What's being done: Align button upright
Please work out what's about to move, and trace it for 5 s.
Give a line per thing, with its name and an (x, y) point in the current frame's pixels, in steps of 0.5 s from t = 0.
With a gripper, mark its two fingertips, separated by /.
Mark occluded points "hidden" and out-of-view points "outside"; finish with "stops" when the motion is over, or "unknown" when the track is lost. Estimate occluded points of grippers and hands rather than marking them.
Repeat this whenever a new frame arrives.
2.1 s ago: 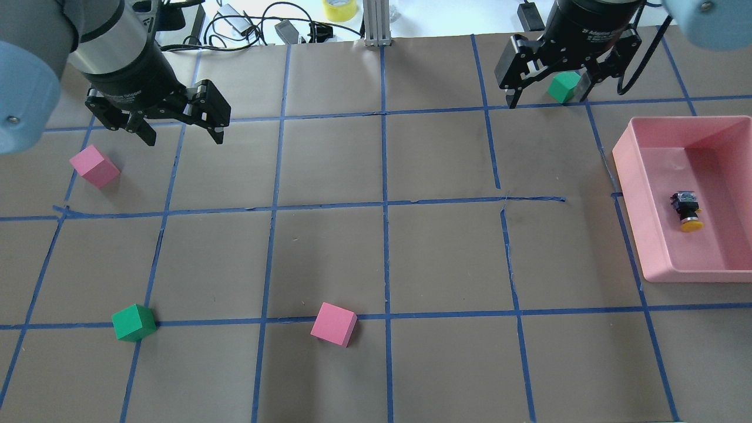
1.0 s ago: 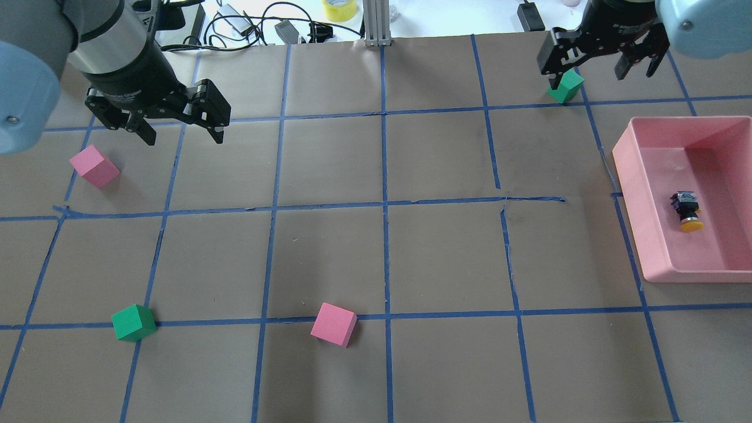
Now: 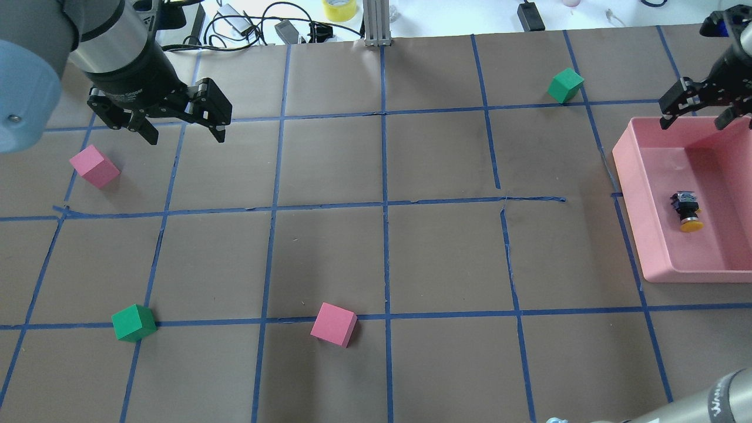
black push button with yellow cap: (687, 210) (687, 210) (687, 210) (687, 210) (687, 210) (687, 210) (687, 210) (687, 210) (696, 199) (710, 181) (684, 140)
robot's right gripper: (666, 124)/(718, 125) (670, 170)/(718, 173) (666, 193)/(711, 196) (666, 202)/(711, 204) (668, 201)/(713, 203) (666, 194)/(711, 197) (665, 195)/(705, 197) (669, 197)/(703, 198) (678, 198)/(697, 198) (695, 169)/(715, 170) (675, 120)/(696, 119)

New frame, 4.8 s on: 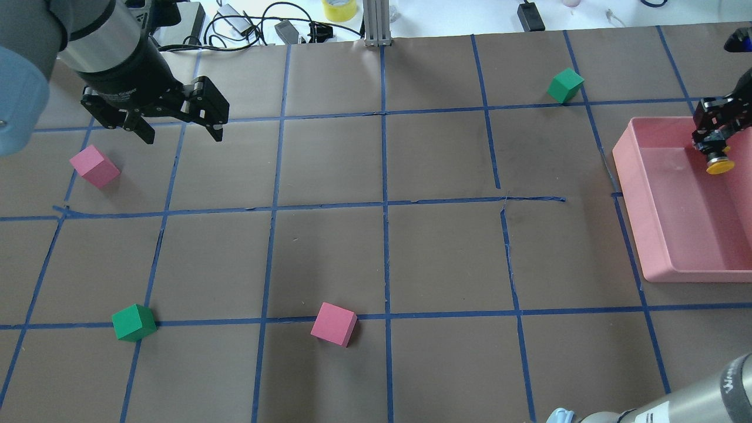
black push button with yellow cap: (714, 153) (629, 129) (490, 144) (402, 175) (375, 190) (375, 196) stops
robot's right gripper: (698, 138)/(720, 137) (615, 110)/(636, 109) (478, 129)/(497, 130) (394, 161)/(412, 163) (367, 177)/(384, 178) (367, 184)/(384, 184) (367, 187)/(384, 187) (367, 187)/(384, 186) (367, 189)/(384, 189) (363, 188)/(388, 188) (375, 165)/(415, 164)

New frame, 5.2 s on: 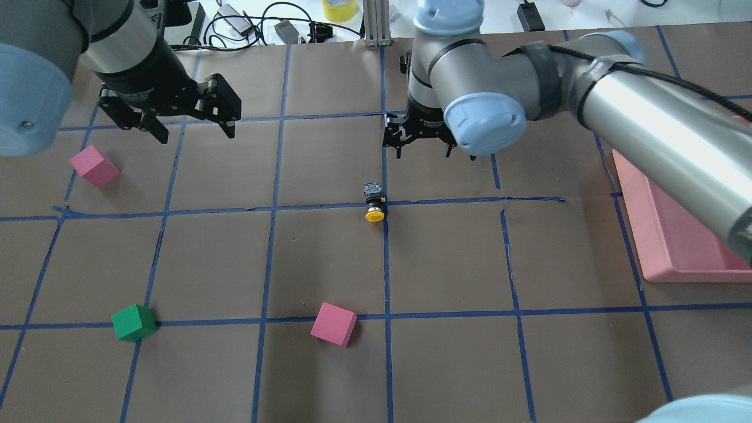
black push button with yellow cap: (375, 202) (375, 202) (375, 202) (375, 202) hidden hidden hidden hidden (366, 148) (387, 167) (377, 177)
robot's left gripper: (170, 138)/(231, 132) (234, 146)/(287, 139) (289, 170)/(336, 163) (331, 194)/(374, 190) (350, 205)/(390, 203) (358, 211)/(395, 210) (366, 203)/(384, 204) (343, 161)/(361, 158) (367, 158)/(381, 145) (393, 174)/(399, 156) (381, 183)/(386, 166)
robot's right gripper: (403, 154)/(446, 154) (483, 141)/(537, 142) (510, 140)/(573, 140) (506, 134)/(570, 130) stops

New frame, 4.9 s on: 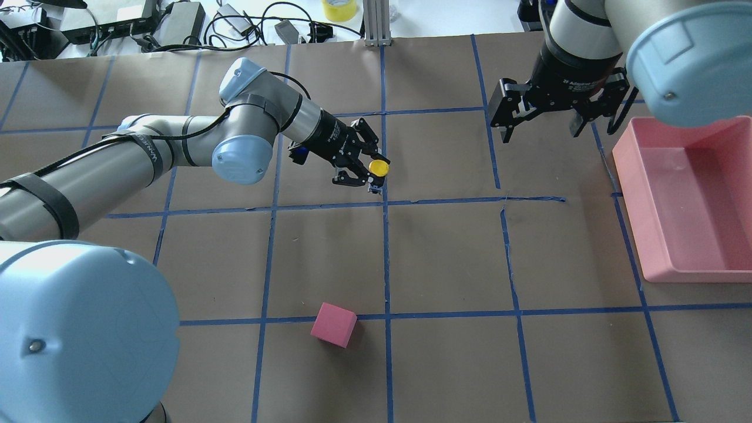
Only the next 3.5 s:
robot's left gripper: (382, 181)/(387, 165) (383, 185)/(388, 169) (376, 177)/(386, 139) (351, 118)/(366, 69) (290, 121)/(324, 69) (196, 126)/(258, 112) (177, 107)/(239, 114) (185, 114)/(247, 115)

